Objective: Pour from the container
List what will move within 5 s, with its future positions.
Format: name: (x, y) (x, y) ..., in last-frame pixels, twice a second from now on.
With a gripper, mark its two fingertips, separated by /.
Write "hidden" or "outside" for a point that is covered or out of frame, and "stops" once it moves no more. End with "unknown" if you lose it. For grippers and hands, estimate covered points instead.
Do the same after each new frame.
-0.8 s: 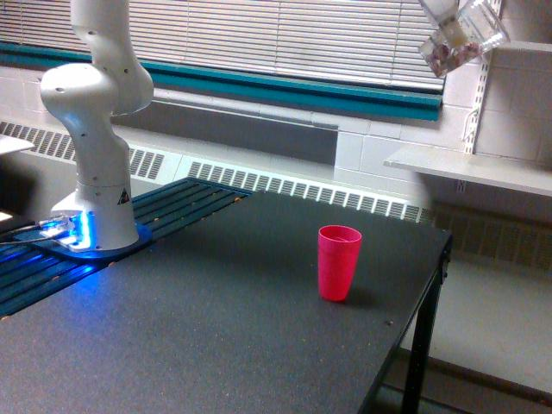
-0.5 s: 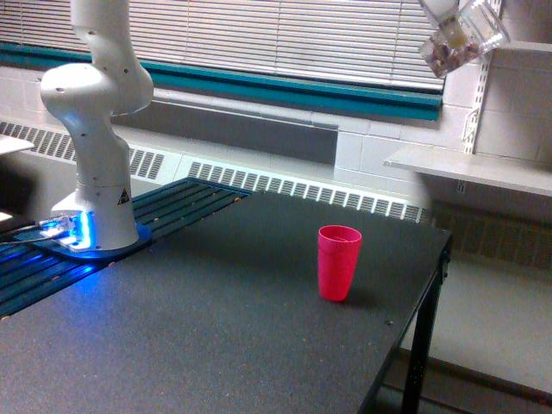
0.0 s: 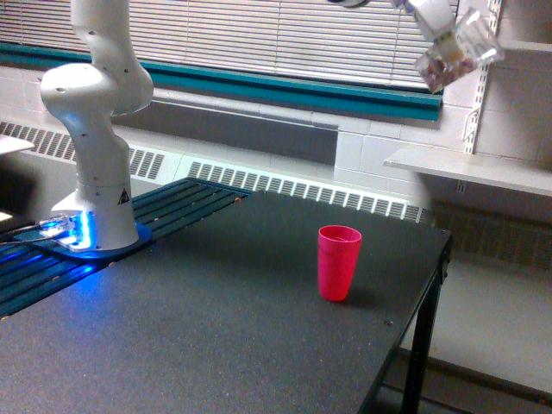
clear plastic cup: (460, 52) (436, 94) (404, 123) (373, 153) (350, 169) (328, 185) (308, 199) (305, 205) (303, 210) (308, 207) (312, 204)
small reddish pieces: (446, 72) (423, 111) (391, 140) (360, 169) (338, 184) (315, 200) (296, 214) (292, 218) (291, 223) (298, 218) (304, 215)
gripper: (455, 61)/(454, 61) (430, 104)/(430, 104) (399, 139)/(399, 139) (367, 162)/(367, 162) (336, 186)/(336, 185) (316, 200)/(316, 200) (307, 205)/(306, 204) (304, 210)/(303, 210) (301, 215)/(300, 215) (306, 213)/(305, 213) (311, 208)/(310, 208)

